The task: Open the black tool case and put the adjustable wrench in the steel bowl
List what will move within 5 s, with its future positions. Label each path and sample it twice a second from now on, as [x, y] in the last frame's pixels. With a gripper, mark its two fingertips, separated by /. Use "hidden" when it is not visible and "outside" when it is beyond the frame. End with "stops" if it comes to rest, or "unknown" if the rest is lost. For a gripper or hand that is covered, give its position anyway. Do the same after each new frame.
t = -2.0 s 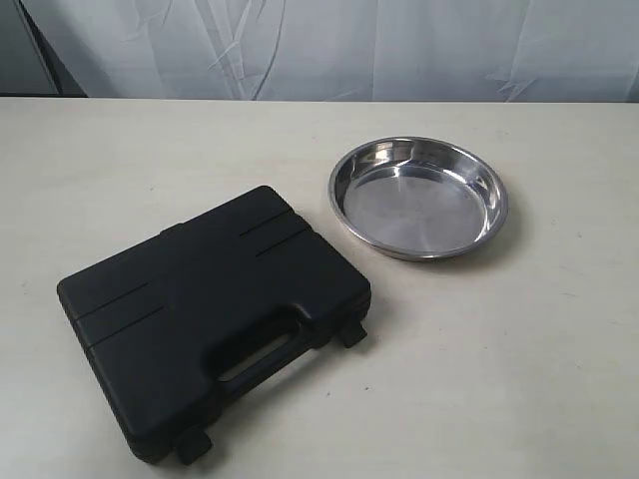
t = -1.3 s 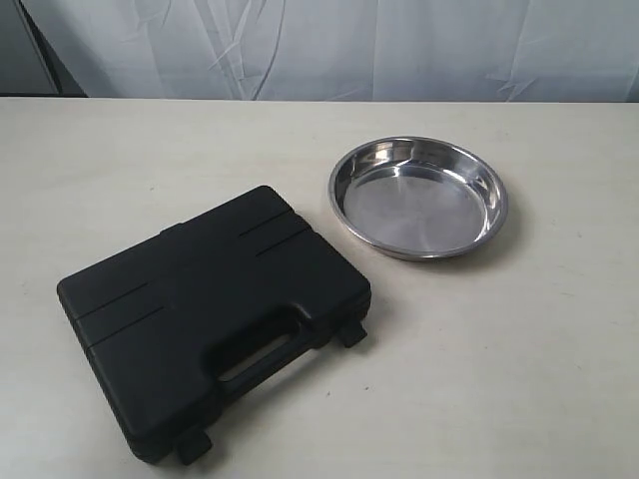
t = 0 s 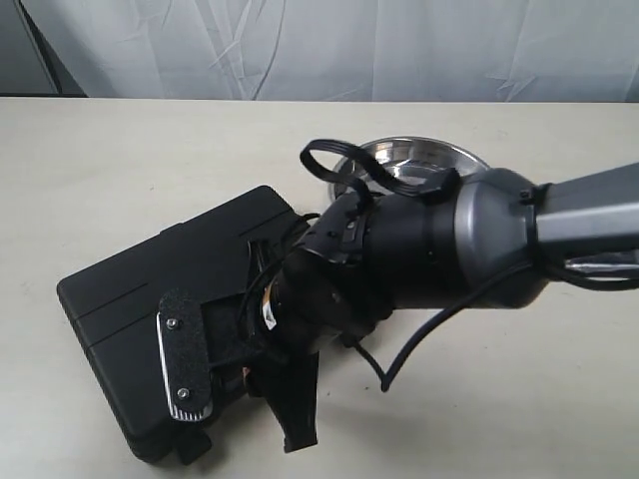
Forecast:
black tool case: [212, 317] [212, 317] [212, 317] [210, 311] [205, 329] [194, 291] [196, 311] [198, 323] stops
adjustable wrench with black handle: hidden hidden hidden hidden [238, 356] [218, 372] [212, 374] stops
robot's right gripper: [253, 388]/[246, 348] [258, 398]/[249, 359] [253, 391]/[247, 362] [237, 359]/[232, 329] [162, 218]/[162, 201] [160, 116]/[160, 115] [155, 129]/[155, 129] [171, 196]/[171, 196] outside [153, 292]/[153, 292] [205, 367]/[205, 367]

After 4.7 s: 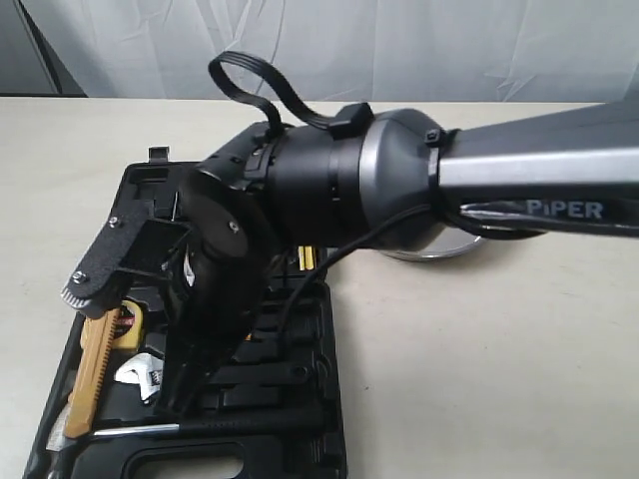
adjustable wrench with black handle: [208, 375] [208, 375] [208, 375] [208, 375] [211, 373] [221, 368] [220, 361] [211, 354] [210, 352] [213, 350] [282, 273]
robot's right gripper: [189, 349]/[189, 349] [203, 371]/[203, 371] [199, 364]/[199, 364] [198, 401]/[214, 357] [206, 401]/[213, 374] [202, 391]/[209, 364] [203, 379]/[208, 352] [179, 325]/[179, 324] [197, 347]/[200, 340] [202, 369]/[209, 346] [193, 317]/[200, 293]

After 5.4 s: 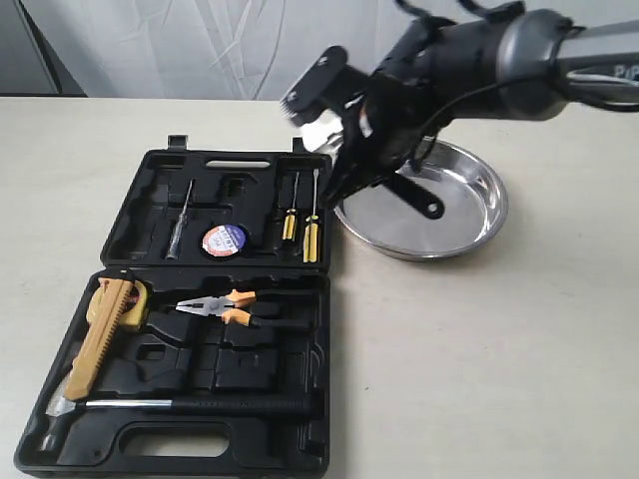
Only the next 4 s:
adjustable wrench with black handle: [372, 171] [426, 179] [413, 200] [416, 208] stops
robot's right gripper: [353, 174]/[365, 159] [404, 186]/[418, 177] [395, 193]/[413, 181] [424, 157]/[425, 157] [530, 178]/[530, 178] outside outside outside outside

